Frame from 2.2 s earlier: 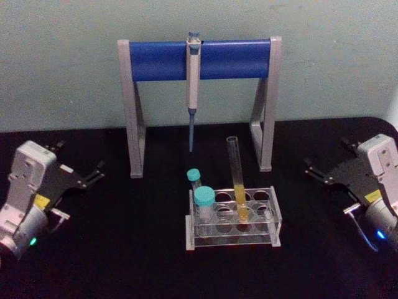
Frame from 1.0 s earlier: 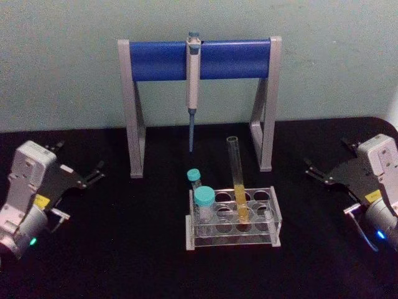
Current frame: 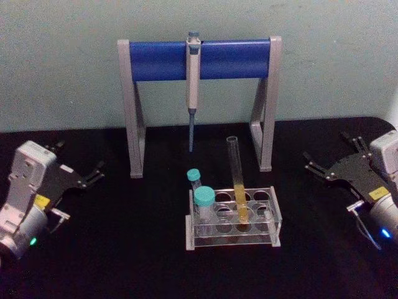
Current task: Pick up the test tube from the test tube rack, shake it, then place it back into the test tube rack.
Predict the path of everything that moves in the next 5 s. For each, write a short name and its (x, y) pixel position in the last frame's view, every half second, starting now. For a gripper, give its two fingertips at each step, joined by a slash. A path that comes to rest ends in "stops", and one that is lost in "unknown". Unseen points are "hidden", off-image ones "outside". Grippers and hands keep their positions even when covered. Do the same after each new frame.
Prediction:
robot's right gripper: (308, 154)/(344, 134) (284, 151)/(318, 125) (242, 165)/(272, 138) (228, 164)/(256, 139) (221, 163)/(248, 140) (220, 162)/(247, 139) (220, 162)/(247, 139) (225, 157)/(241, 143) (230, 153)/(237, 147) (231, 153)/(237, 147) (231, 149)/(238, 143)

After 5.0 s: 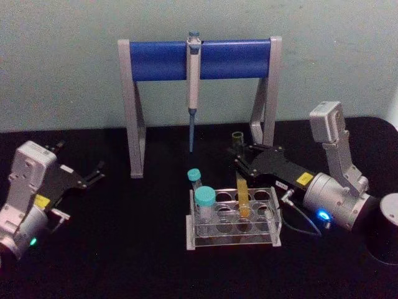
glass test tube with yellow liquid: (241, 175) (246, 157) (252, 139) (254, 128) (245, 141) (265, 135) (275, 125) (258, 129) (261, 146) (282, 141) (264, 126)
robot's right gripper: (231, 149)/(238, 143) (237, 131)/(244, 126) (251, 105)/(259, 100) (250, 100)/(258, 95) (242, 115)/(249, 108) (272, 119)/(279, 112) (270, 97)/(278, 91) (257, 98)/(263, 93) (258, 123)/(264, 116) (277, 115)/(284, 108) (260, 98)/(267, 93)

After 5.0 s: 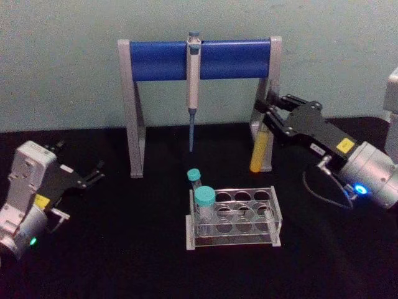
glass test tube with yellow liquid: (264, 126) (246, 139) (267, 156) (276, 138) (259, 140) (263, 151) (272, 144) (268, 144) (265, 146) (255, 150) (245, 154)
robot's right gripper: (260, 98)/(267, 93) (245, 110)/(251, 104) (266, 129)/(271, 121) (271, 112)/(278, 105) (254, 112)/(260, 106) (259, 129)/(265, 122) (266, 117)/(273, 111) (263, 119)/(269, 112) (260, 121)/(267, 114) (251, 123)/(258, 117) (237, 128)/(243, 122)

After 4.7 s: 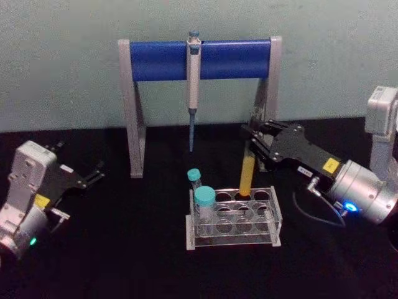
glass test tube with yellow liquid: (250, 152) (241, 155) (241, 158) (241, 162) (241, 168) (241, 173) (240, 177) (240, 180) (241, 180) (238, 182) (237, 183)
robot's right gripper: (245, 126)/(251, 119) (236, 130)/(242, 124) (235, 132)/(241, 126) (234, 138)/(240, 132) (233, 143)/(239, 137) (231, 148)/(237, 142) (230, 153)/(236, 147) (230, 155)/(236, 149) (230, 155)/(236, 149) (230, 155)/(237, 148) (223, 161)/(242, 142)

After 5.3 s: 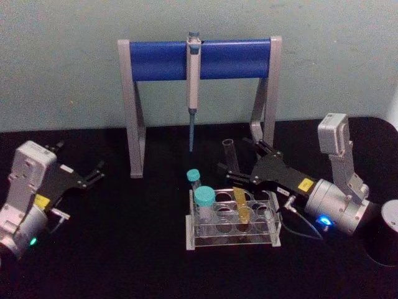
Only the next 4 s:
robot's right gripper: (221, 164)/(245, 140) (223, 157)/(248, 132) (262, 113)/(296, 94) (286, 141)/(322, 129) (283, 153)/(317, 141) stops

